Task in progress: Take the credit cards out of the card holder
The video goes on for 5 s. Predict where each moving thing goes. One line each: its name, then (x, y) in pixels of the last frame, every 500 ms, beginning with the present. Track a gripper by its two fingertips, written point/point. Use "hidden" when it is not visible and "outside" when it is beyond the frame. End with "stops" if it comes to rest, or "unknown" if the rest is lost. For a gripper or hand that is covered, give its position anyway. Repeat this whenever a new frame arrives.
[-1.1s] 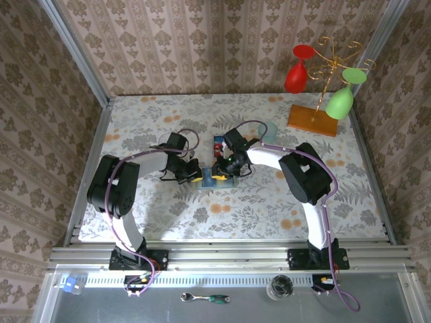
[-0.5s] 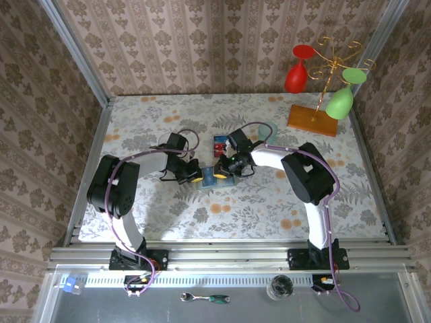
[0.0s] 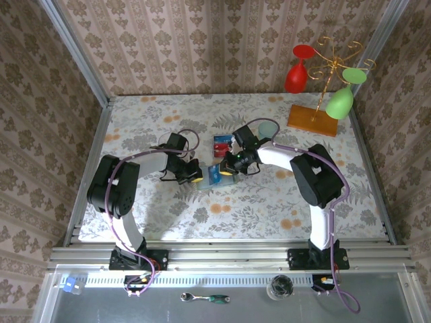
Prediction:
blue credit card: (214, 174) (219, 174) (219, 175) (219, 176) (222, 168) (224, 152) (225, 136) (226, 134) (224, 137) (224, 139) hidden
robot's right gripper: (221, 171)/(221, 171) (226, 171)/(227, 171) (220, 171)/(222, 171) (221, 173)/(222, 173) (224, 169)/(225, 169) (231, 158)/(231, 158) (231, 134)/(231, 134) (228, 129)/(228, 129) (228, 135)/(229, 131) (226, 134)/(229, 129) (215, 155)/(219, 154)

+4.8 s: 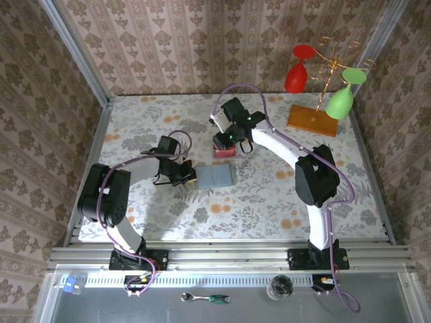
robot's left gripper: (196, 178)/(196, 178) (195, 181)/(196, 181) (195, 182)/(195, 182) (195, 182)/(195, 182) (195, 182)/(195, 182) (177, 169)/(179, 168) (137, 165)/(158, 156) (114, 162)/(137, 155) (123, 160)/(145, 156) (131, 154)/(154, 154) (132, 153)/(155, 153)
robot's right gripper: (218, 143)/(222, 140) (210, 167)/(214, 168) (201, 176)/(205, 177) (206, 178)/(209, 179) (209, 178)/(214, 178) (233, 160)/(241, 161) (273, 152)/(296, 155) (293, 154)/(317, 157) (288, 151)/(311, 151) (286, 149)/(309, 149) (286, 148)/(309, 147)

